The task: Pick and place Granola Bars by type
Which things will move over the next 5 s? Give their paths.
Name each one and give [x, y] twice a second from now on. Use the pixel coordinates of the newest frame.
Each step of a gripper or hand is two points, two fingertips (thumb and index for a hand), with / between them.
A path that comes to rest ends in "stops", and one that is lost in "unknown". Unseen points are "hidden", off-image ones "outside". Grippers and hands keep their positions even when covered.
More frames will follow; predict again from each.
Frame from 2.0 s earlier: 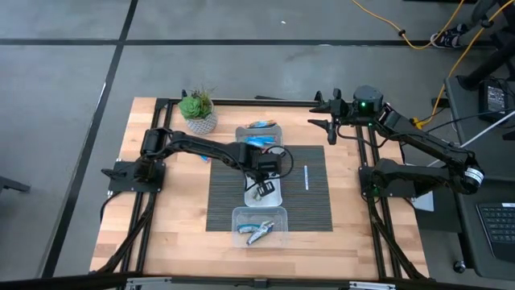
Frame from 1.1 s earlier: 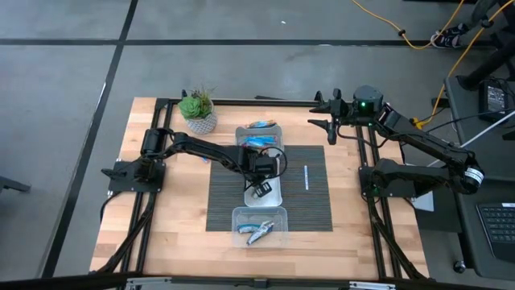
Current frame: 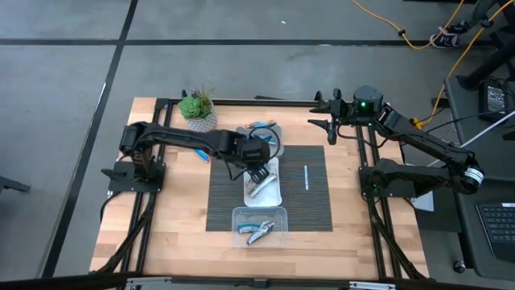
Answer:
blue and red granola bar: [199, 150] [199, 150] hidden [199, 150] hidden [199, 150] [199, 150] [200, 151] [217, 157] [229, 135] [237, 126]
robot's left gripper: [253, 160]/[258, 165] [233, 156]/[239, 160] [211, 161]/[218, 164] [203, 164]/[211, 165] [191, 152]/[201, 150] [195, 152]/[203, 149] [192, 153]/[199, 152] [199, 158]/[200, 158] [218, 161]/[219, 161] [231, 139]/[232, 139] [237, 132]/[237, 132]
robot's right gripper: [308, 120]/[310, 111] [308, 120]/[310, 111] [308, 120]/[310, 111] [308, 120]/[309, 111] [308, 119]/[310, 110] [308, 119]/[310, 110] [308, 119]/[310, 110] [308, 119]/[310, 110] [308, 118]/[310, 110] [306, 113]/[308, 105] [288, 129]/[287, 116]

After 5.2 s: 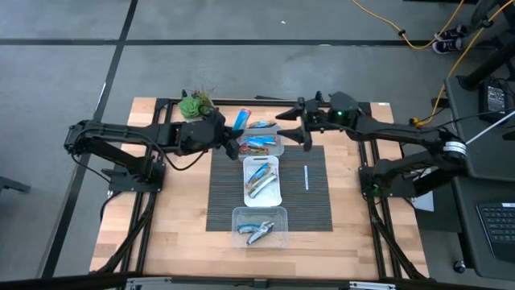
blue and red granola bar: [240, 124] [240, 124] [240, 124] [240, 125] [240, 128] [246, 133] [267, 137] [270, 134] [263, 138] [258, 141] [260, 145]
robot's left gripper: [242, 129]/[242, 129] [244, 128]/[244, 128] [244, 128]/[244, 128] [244, 128]/[244, 128] [245, 129]/[245, 129] [236, 136]/[240, 142] [228, 134]/[232, 141] stops
robot's right gripper: [278, 132]/[277, 118] [256, 128]/[254, 114] [244, 129]/[242, 115] [242, 127]/[241, 119] [241, 123]/[241, 122] [244, 128]/[244, 127] [270, 131]/[270, 130] [270, 128]/[271, 128] [263, 131]/[263, 131] [262, 136]/[262, 135] [261, 141]/[261, 140]

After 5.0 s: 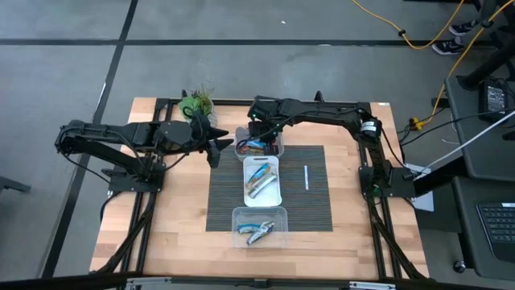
human hand: outside outside outside [287, 288]/[291, 279] [283, 285]/[284, 269] [280, 286]/[281, 270] [279, 287]/[281, 273] [277, 288]/[278, 277] [277, 288]/[278, 277] [278, 286]/[279, 273] [276, 283]/[279, 268]
robot's left gripper: [228, 132]/[232, 139] [226, 134]/[230, 141] [225, 135]/[229, 142] [224, 136]/[228, 143] [209, 124]/[214, 130] [193, 132]/[197, 135] [205, 147]/[207, 151] [204, 161]/[201, 168] stops
robot's right gripper: [261, 141]/[261, 140] [263, 144]/[262, 138] [259, 124]/[259, 116] [266, 112]/[266, 105] [260, 109]/[260, 102] [259, 109]/[258, 102] [258, 110]/[258, 103] [256, 115]/[255, 107] [256, 115]/[255, 107] [259, 113]/[258, 105] [261, 124]/[260, 112]

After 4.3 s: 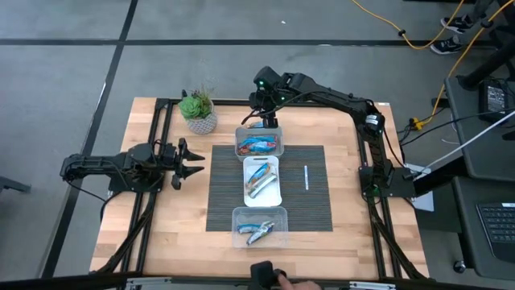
blue and orange granola bar: [261, 124] [261, 124] [261, 124] [261, 124] [260, 124] [260, 124] [262, 125] [261, 124] [261, 121] [259, 112] [262, 115]
human hand: [278, 288]/[279, 275] [277, 284]/[279, 270] [276, 281]/[279, 265] [275, 277]/[279, 261] [276, 275]/[280, 258] [277, 273]/[281, 256] [277, 275]/[281, 258] [276, 276]/[280, 261] [275, 277]/[279, 262] [277, 281]/[283, 268] outside
robot's right gripper: [257, 115]/[256, 108] [260, 119]/[258, 110] [262, 128]/[261, 117] [262, 126]/[261, 116] [259, 121]/[258, 110] [263, 123]/[262, 112] [264, 128]/[264, 118] [263, 127]/[263, 122] [264, 123]/[264, 123] [260, 109]/[260, 109] [266, 113]/[266, 113]

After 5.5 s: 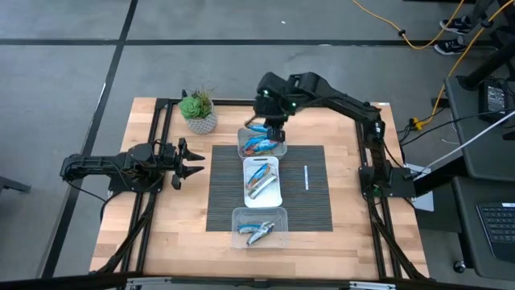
blue and orange granola bar: [262, 130] [270, 160] hidden hidden hidden [263, 184] stops
robot's right gripper: [265, 127]/[265, 126] [270, 150]/[270, 150] [268, 161]/[268, 160] [265, 171]/[265, 171] [265, 169]/[265, 169] [264, 180]/[264, 180] [265, 186]/[266, 184] [264, 166]/[268, 156] [305, 139]/[309, 127] [330, 160]/[330, 149] [329, 168]/[328, 156]

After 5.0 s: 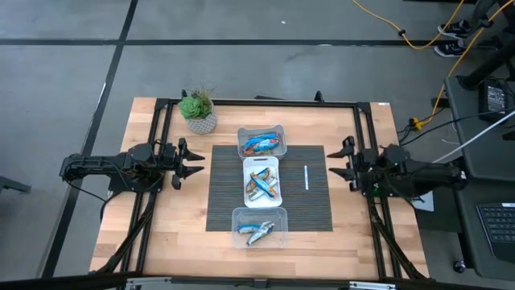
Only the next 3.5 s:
robot's right gripper: [329, 168]/[328, 156] [324, 177]/[322, 165] [323, 176]/[321, 165] stops

